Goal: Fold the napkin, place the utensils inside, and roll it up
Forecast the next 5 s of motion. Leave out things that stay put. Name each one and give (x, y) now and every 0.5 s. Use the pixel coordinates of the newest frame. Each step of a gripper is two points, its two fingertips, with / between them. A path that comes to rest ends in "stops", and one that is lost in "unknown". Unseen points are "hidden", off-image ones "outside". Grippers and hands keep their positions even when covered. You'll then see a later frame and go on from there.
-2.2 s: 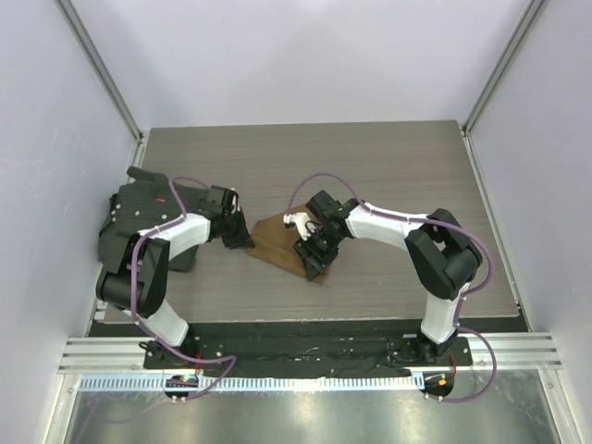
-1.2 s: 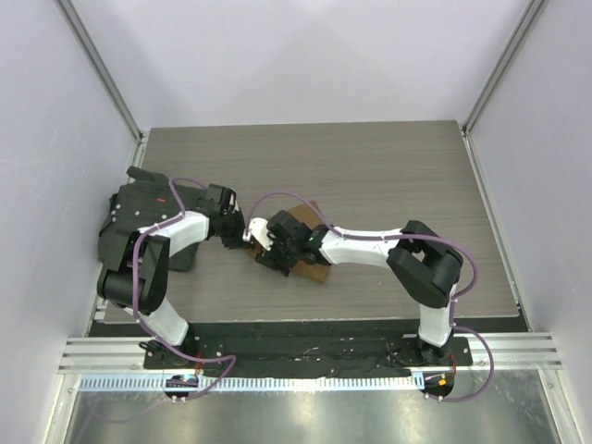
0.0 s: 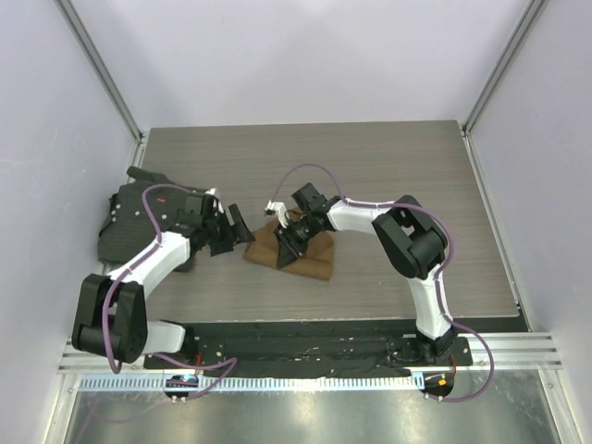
brown cloth napkin: (294, 247) (295, 254) (295, 254) (293, 253) (292, 252) (293, 252) (297, 255) (300, 257) (302, 258) stops
robot's left gripper: (233, 247)/(253, 238) (241, 258)/(256, 250) (248, 260)/(254, 256) (251, 259)/(251, 259) (251, 258)/(251, 258) (250, 258)/(252, 256) (233, 250)/(251, 240) (237, 251)/(254, 243) (251, 250)/(260, 246) (260, 248)/(260, 248) (261, 248)/(261, 247)
robot's right gripper: (278, 267)/(280, 264) (279, 276)/(280, 275) (279, 274)/(280, 274) (278, 260)/(287, 249) (276, 279)/(282, 256) (279, 271)/(281, 263) (282, 270)/(284, 266) (282, 272)/(284, 270) (283, 270)/(285, 269) (284, 269)/(286, 269) (284, 250)/(295, 240)

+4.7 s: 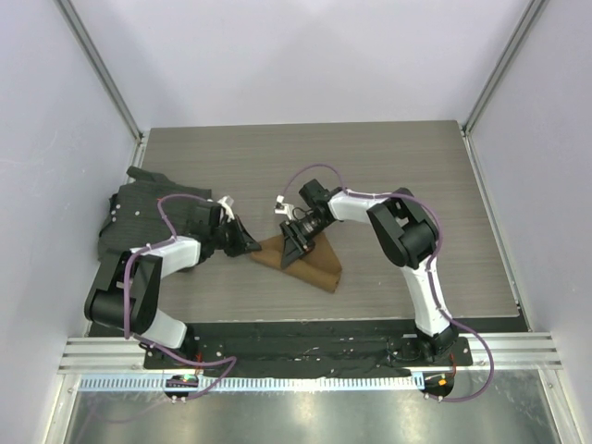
robot's left gripper: (260, 247)/(260, 247) (261, 247)/(261, 247) (261, 248)/(261, 248) (261, 249)/(261, 249) (245, 243)/(262, 233) (245, 252)/(260, 244) (256, 249)/(259, 247) (259, 250)/(259, 250) (259, 252)/(259, 252) (259, 252)/(259, 252) (251, 253)/(265, 244)
robot's right gripper: (283, 266)/(287, 265) (281, 255)/(293, 238) (281, 266)/(291, 247) (284, 271)/(291, 257) (286, 269)/(290, 263) (283, 272)/(285, 269) (283, 271)/(285, 269) (283, 255)/(293, 245) (271, 269)/(281, 247) (277, 272)/(284, 254) (281, 272)/(284, 266)

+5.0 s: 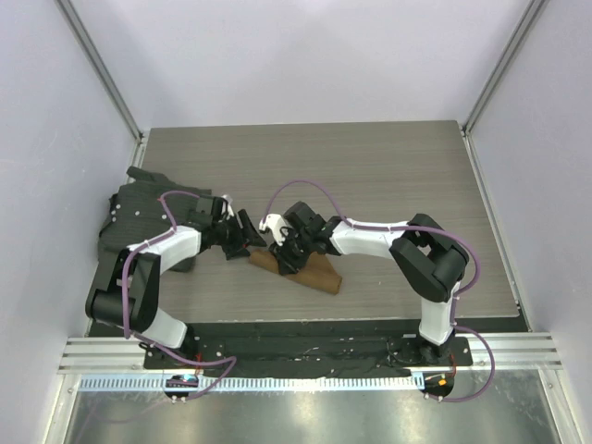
robot's left gripper: (250, 253)/(265, 243) (244, 253)/(259, 245) (253, 254)/(257, 252) (257, 255)/(257, 255) (258, 253)/(258, 253) (259, 252)/(259, 252) (247, 246)/(264, 236) (238, 248)/(255, 240) (251, 250)/(259, 246) (258, 252)/(258, 252) (258, 250)/(258, 250)
robot's right gripper: (281, 273)/(284, 267) (277, 277)/(279, 273) (277, 276)/(279, 273) (277, 261)/(287, 249) (270, 278)/(279, 258) (278, 278)/(286, 261) (281, 274)/(285, 266) (278, 276)/(280, 272) (281, 275)/(282, 273) (281, 272)/(287, 266) (278, 267)/(289, 248)

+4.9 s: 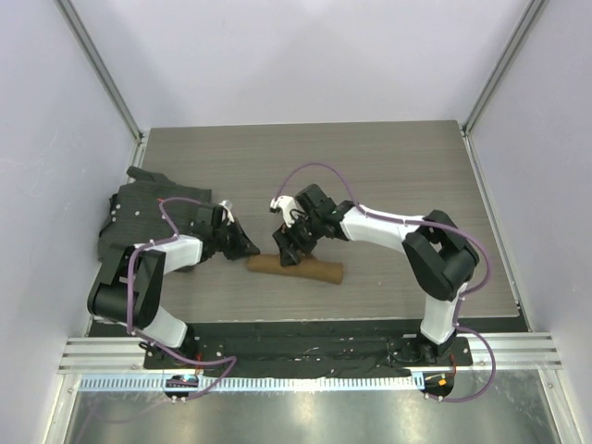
robot's left gripper: (258, 251)/(258, 251) (259, 250)/(259, 250) (259, 250)/(259, 250) (238, 244)/(257, 234) (246, 247)/(259, 240) (253, 255)/(263, 249) (261, 254)/(262, 253) (261, 255)/(262, 254) (262, 254)/(263, 254) (262, 253)/(263, 253) (241, 252)/(257, 243)
robot's right gripper: (282, 265)/(293, 250) (283, 275)/(290, 255) (288, 274)/(292, 261) (285, 270)/(288, 264) (285, 276)/(287, 274) (286, 274)/(288, 274) (287, 273)/(289, 273) (287, 261)/(295, 258) (283, 275)/(293, 253) (285, 274)/(291, 259) (286, 268)/(289, 264)

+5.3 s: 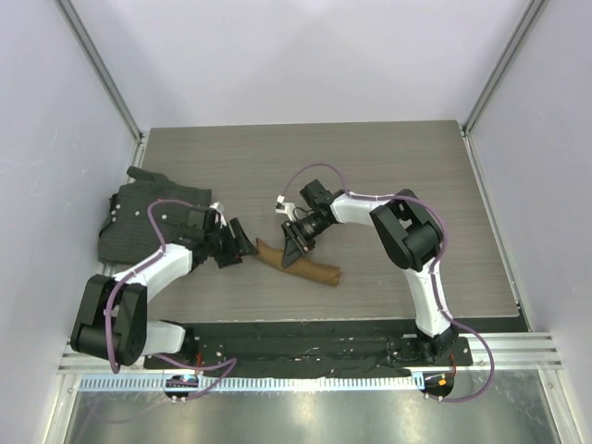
robot's left gripper: (242, 259)/(256, 251) (252, 250)/(263, 244) (261, 251)/(262, 250) (262, 248)/(262, 248) (261, 250)/(262, 250) (262, 250)/(262, 250) (247, 248)/(261, 238) (248, 247)/(262, 239) (265, 251)/(270, 248) (269, 249)/(269, 249) (269, 249)/(270, 249)
robot's right gripper: (284, 267)/(286, 265) (284, 271)/(286, 271) (284, 269)/(287, 270) (285, 255)/(297, 250) (281, 266)/(293, 243) (288, 269)/(294, 253) (287, 264)/(289, 260) (286, 270)/(288, 269) (287, 270)/(290, 270) (292, 255)/(303, 249) (292, 256)/(306, 236)

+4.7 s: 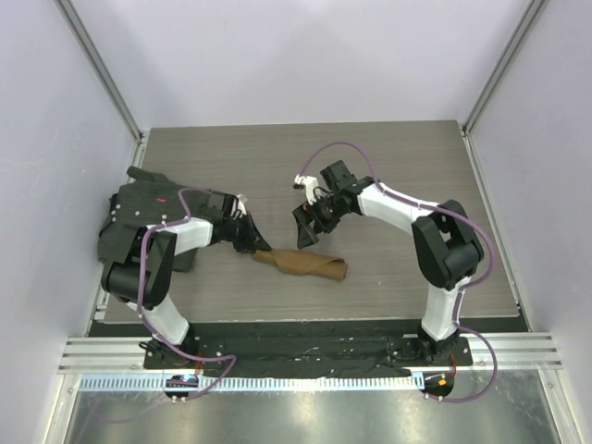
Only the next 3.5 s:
brown cloth napkin: (302, 264) (302, 264) (302, 264) (301, 262) (306, 253) (325, 237) (332, 232) (333, 231)
robot's left gripper: (269, 249)/(269, 249) (269, 249)/(270, 249) (270, 248)/(270, 248) (270, 244)/(271, 244) (251, 219)/(269, 207) (225, 205)/(246, 192) (210, 206)/(234, 193) (197, 203)/(220, 192)
robot's right gripper: (298, 247)/(313, 234) (287, 260)/(299, 238) (287, 267)/(298, 247) (289, 269)/(299, 252) (300, 253)/(307, 247) (326, 230)/(335, 227) (321, 227)/(344, 223) (337, 200)/(363, 196)

